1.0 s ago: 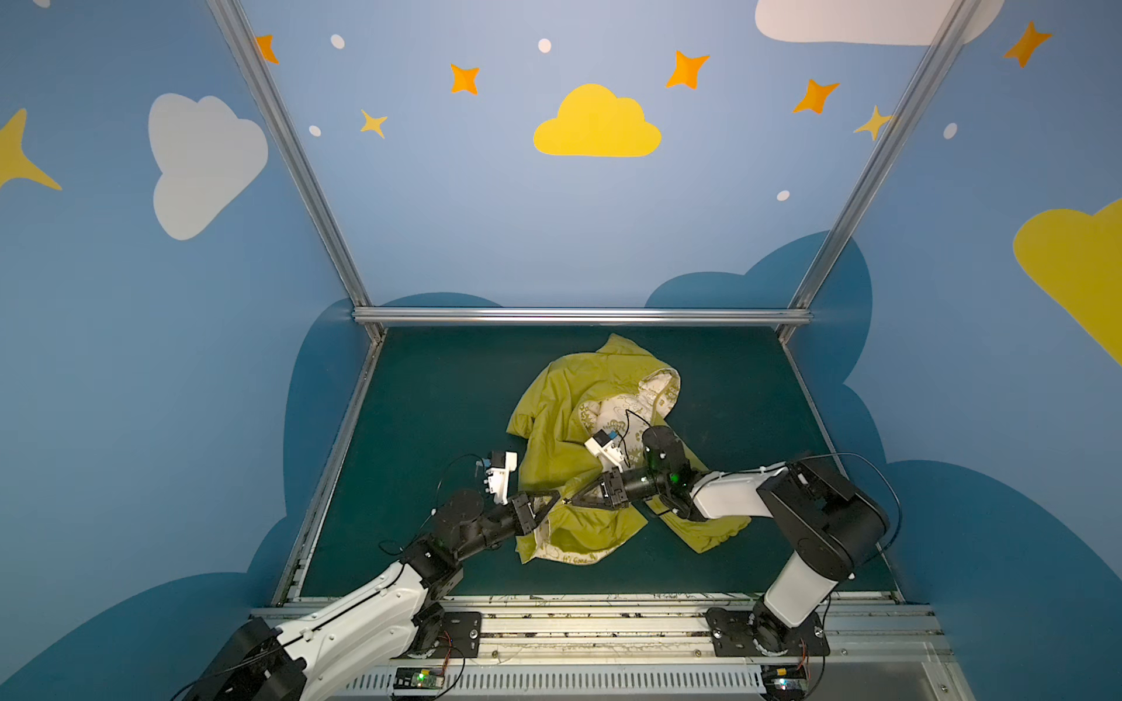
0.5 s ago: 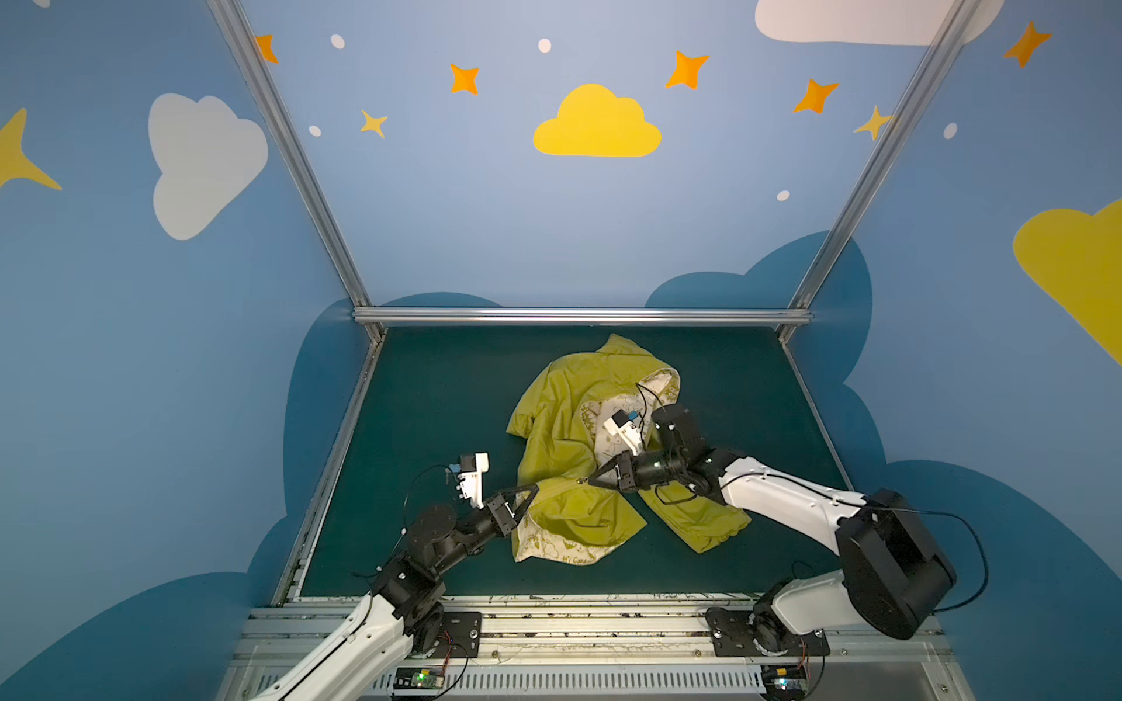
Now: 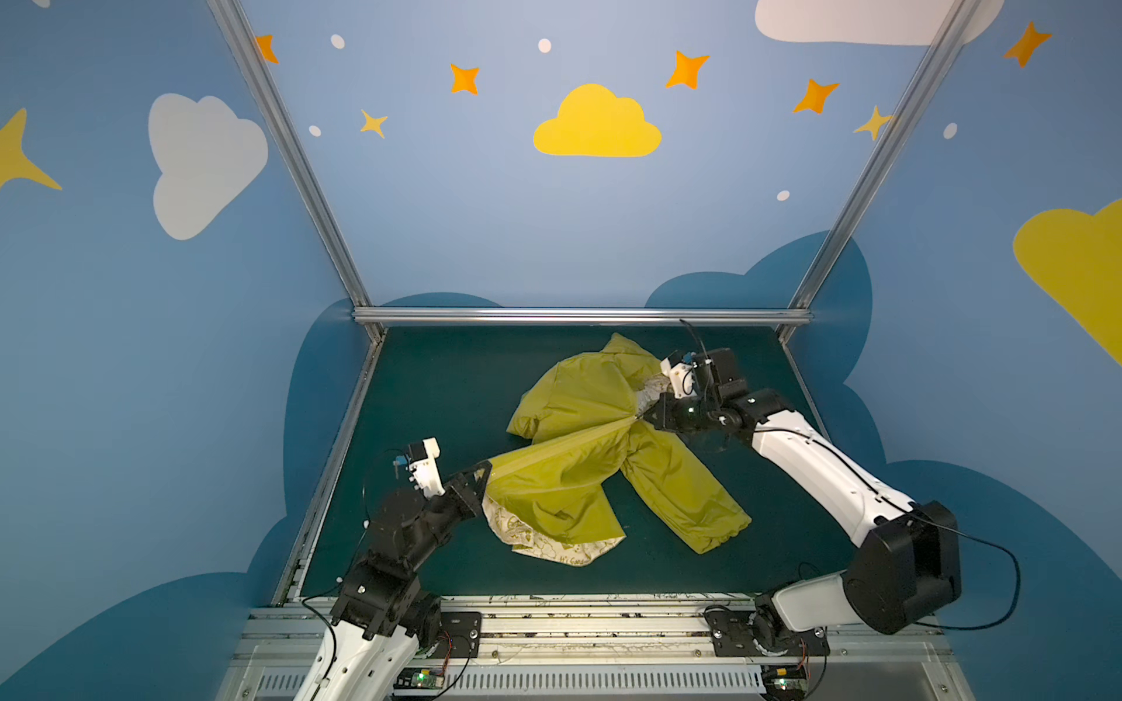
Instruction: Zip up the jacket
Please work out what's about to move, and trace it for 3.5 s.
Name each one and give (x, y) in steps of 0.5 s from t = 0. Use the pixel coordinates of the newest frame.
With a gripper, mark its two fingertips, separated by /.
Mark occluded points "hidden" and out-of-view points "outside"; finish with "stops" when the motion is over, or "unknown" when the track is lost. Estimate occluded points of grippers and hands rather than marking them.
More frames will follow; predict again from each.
green jacket: (607, 454) (598, 466) (600, 455) (613, 428) (624, 449) stops
left gripper: (489, 463)/(491, 468) (444, 426)/(445, 431) (449, 411)/(451, 416) (446, 376)/(450, 385) (440, 405)/(451, 429) (458, 445)/(462, 472) (475, 431)/(474, 461) (477, 426)/(477, 456)
right gripper: (642, 414)/(643, 417) (699, 380)/(701, 386) (719, 353)/(721, 357) (716, 313)/(718, 322) (719, 393)/(720, 418) (723, 415)/(717, 441) (711, 432)/(709, 456) (715, 422)/(712, 443)

